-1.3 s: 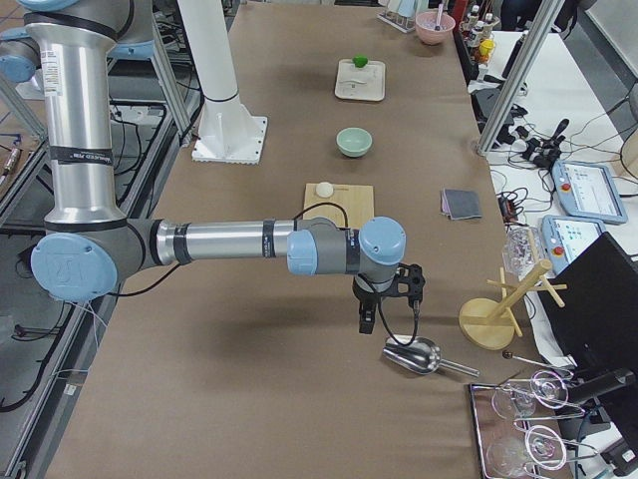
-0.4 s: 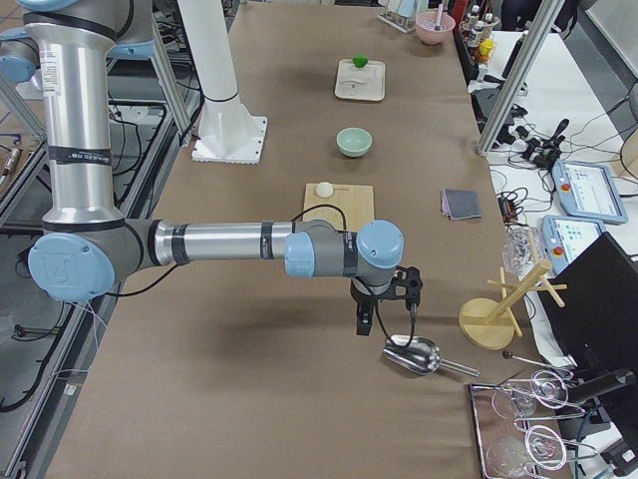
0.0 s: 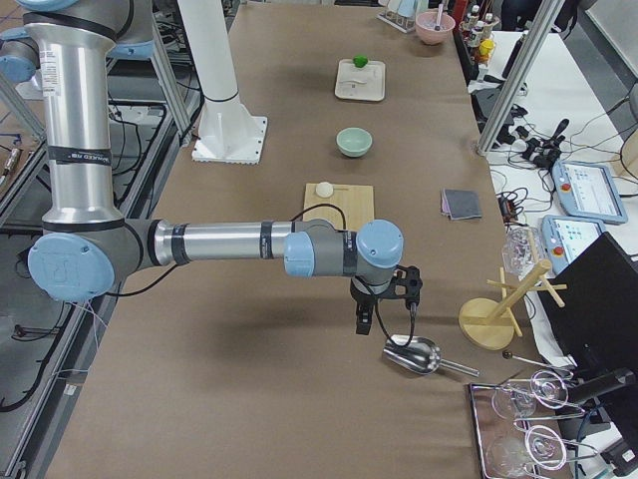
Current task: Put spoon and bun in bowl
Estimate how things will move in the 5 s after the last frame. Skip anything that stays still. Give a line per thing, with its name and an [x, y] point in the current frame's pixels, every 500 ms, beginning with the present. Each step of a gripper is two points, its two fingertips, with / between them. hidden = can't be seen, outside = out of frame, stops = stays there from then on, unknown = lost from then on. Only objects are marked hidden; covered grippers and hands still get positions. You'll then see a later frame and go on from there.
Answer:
robot's left gripper: outside outside outside outside outside outside outside/[373, 3] [384, 12]/[381, 19] [379, 36]/[380, 43] [363, 69]/[364, 78] [355, 77]/[355, 86]
robot's right gripper: [363, 292]/[361, 327] [363, 292]/[360, 326] [363, 291]/[361, 326] [363, 292]/[360, 326] [363, 292]/[360, 326] [367, 285]/[365, 320] [374, 266]/[376, 299] [376, 251]/[381, 283] [377, 243]/[382, 274] [377, 233]/[382, 265] [377, 233]/[382, 264]

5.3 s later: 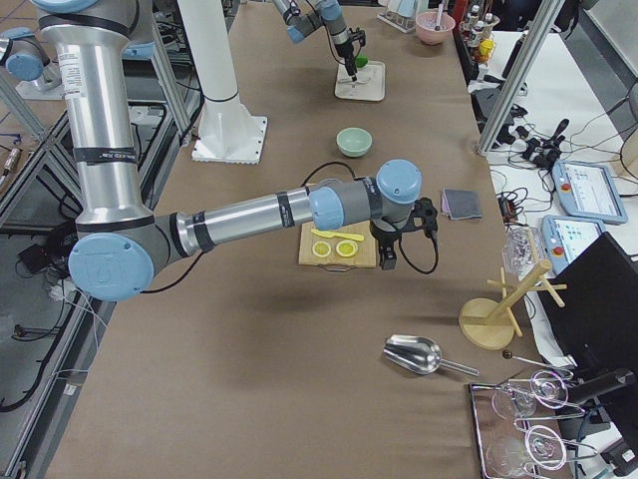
white round bun: hidden hidden hidden hidden hidden [324, 189] [324, 189] [327, 187] [331, 185] [339, 175] [346, 166]
white spoon: [353, 82] [353, 82] [353, 82] [366, 79] [384, 75] [396, 77] [396, 86] [393, 91] [390, 95] hidden hidden
robot's left gripper: [354, 78]/[354, 85] [352, 81]/[351, 88] [351, 85]/[351, 86] [362, 72]/[362, 74] [380, 70]/[381, 71] [384, 83]/[384, 85] [383, 91]/[383, 92] [382, 92]/[383, 93] [377, 97]/[378, 98] [349, 122]/[349, 123] [342, 132]/[342, 134]
robot's right gripper: [377, 232]/[383, 264] [379, 231]/[384, 262] [380, 229]/[386, 260] [383, 198]/[390, 226] [358, 166]/[361, 189] [333, 163]/[334, 183] [325, 172]/[326, 191] [328, 181]/[328, 196] [334, 182]/[334, 187] [347, 168]/[347, 172] [350, 164]/[350, 167]

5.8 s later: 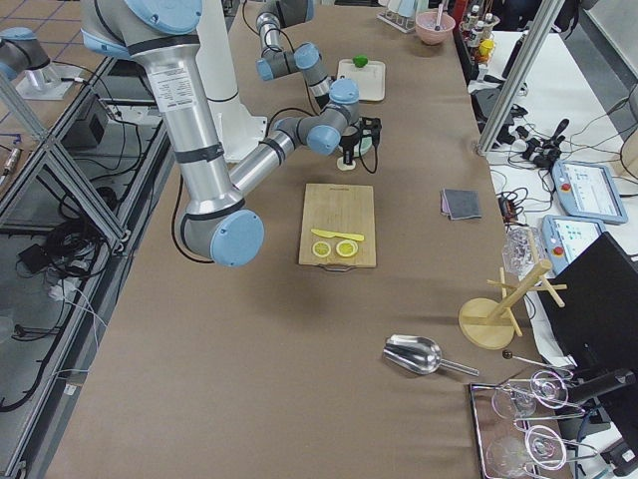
white round bun: [346, 164] [351, 145] [354, 137] [357, 137] [357, 141] stops
robot's left gripper: [345, 133]/[344, 139] [357, 102]/[352, 114] [379, 58]/[374, 69] [385, 35]/[380, 45] [386, 32]/[382, 42] [389, 16]/[386, 26] outside/[379, 2] outside outside stops
robot's right gripper: [350, 161]/[350, 163] [352, 142]/[352, 144] [361, 128]/[361, 130] [358, 131]/[358, 134] [361, 115]/[362, 130] [378, 139]/[385, 156] [399, 192]/[409, 209] [412, 257]/[422, 285] [379, 311]/[384, 345] [367, 295]/[372, 330] [364, 285]/[368, 320]

